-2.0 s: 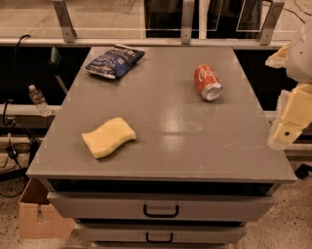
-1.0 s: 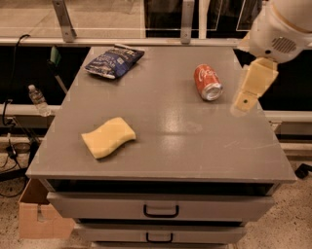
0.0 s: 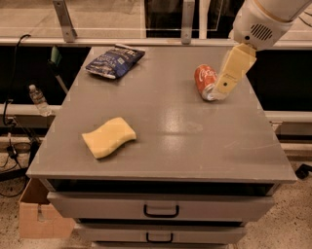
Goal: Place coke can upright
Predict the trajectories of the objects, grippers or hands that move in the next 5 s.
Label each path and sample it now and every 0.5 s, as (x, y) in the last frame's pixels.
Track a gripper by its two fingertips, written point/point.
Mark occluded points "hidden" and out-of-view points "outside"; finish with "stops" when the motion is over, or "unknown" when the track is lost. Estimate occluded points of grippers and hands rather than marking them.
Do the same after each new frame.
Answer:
red coke can: (208, 83) (208, 83) (208, 83) (208, 83) (208, 83) (208, 83) (208, 83) (207, 82) (203, 76) (200, 65) (196, 56)
robot gripper: (218, 96)/(231, 35) (198, 90)/(223, 35) (178, 83)/(214, 33) (172, 79)/(218, 40) (177, 76)/(228, 52) (181, 75)/(232, 62) (183, 76)/(228, 69) (188, 79)/(220, 71) (186, 73)/(214, 67) (181, 62)/(206, 54) (176, 52)/(197, 41)

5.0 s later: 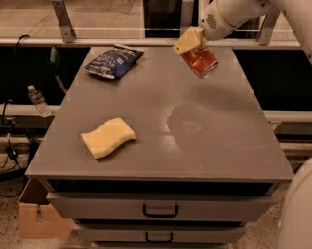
red coke can: (196, 56) (195, 55) (193, 55) (193, 55) (195, 58) (197, 64) (198, 70) (199, 74) (201, 78) (201, 86) (202, 91)
robot gripper: (176, 52)/(197, 41) (174, 50)/(191, 36) (173, 50)/(185, 33) (174, 51)/(183, 33) (177, 53)/(186, 35) (181, 60)/(190, 40) (183, 65)/(192, 44) (186, 71)/(194, 49) (189, 75)/(196, 53) (189, 82)/(197, 61) (192, 88)/(199, 67)

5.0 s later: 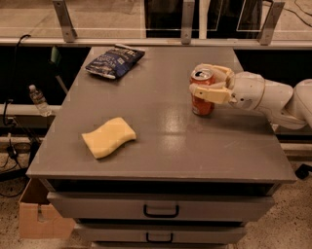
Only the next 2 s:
robot gripper: (192, 88)/(199, 67) (193, 93)/(203, 71) (200, 108)/(209, 67) (216, 115)/(228, 63) (236, 117)/(250, 64)

